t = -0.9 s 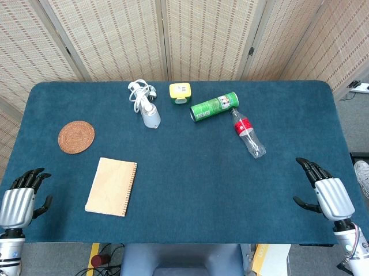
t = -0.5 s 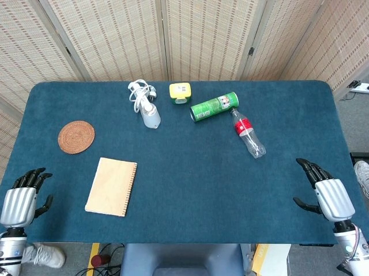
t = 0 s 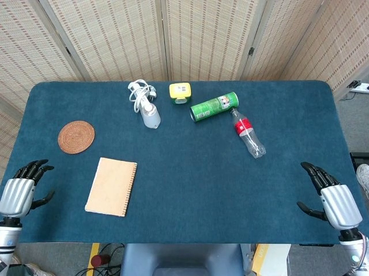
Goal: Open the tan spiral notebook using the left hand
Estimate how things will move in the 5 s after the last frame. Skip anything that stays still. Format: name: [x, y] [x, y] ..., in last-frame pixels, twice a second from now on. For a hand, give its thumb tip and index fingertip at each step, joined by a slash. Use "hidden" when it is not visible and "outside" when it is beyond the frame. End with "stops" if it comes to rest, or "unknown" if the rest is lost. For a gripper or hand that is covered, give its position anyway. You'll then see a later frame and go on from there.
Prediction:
tan spiral notebook: [111, 187] [111, 187] [111, 187] [111, 187] [117, 186] [125, 184] [135, 179] [146, 175] [149, 175] [132, 180] [120, 183]
left robot hand: [54, 191]/[54, 167] [61, 186]/[66, 162] [76, 190]/[84, 167] [84, 193]/[93, 163] [95, 195]/[106, 166] [105, 194]/[114, 168] [114, 191]/[122, 166] [127, 186]/[135, 166] [138, 180]/[150, 168] [127, 176]/[137, 162] [128, 178]/[138, 164]

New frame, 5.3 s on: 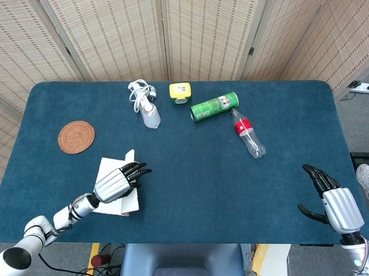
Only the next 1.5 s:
tan spiral notebook: [118, 185] [125, 187] [131, 189] [131, 189]
left robot hand: [140, 185]/[152, 171] [165, 188]/[172, 173] [143, 180]/[152, 154] [89, 167]/[89, 139]

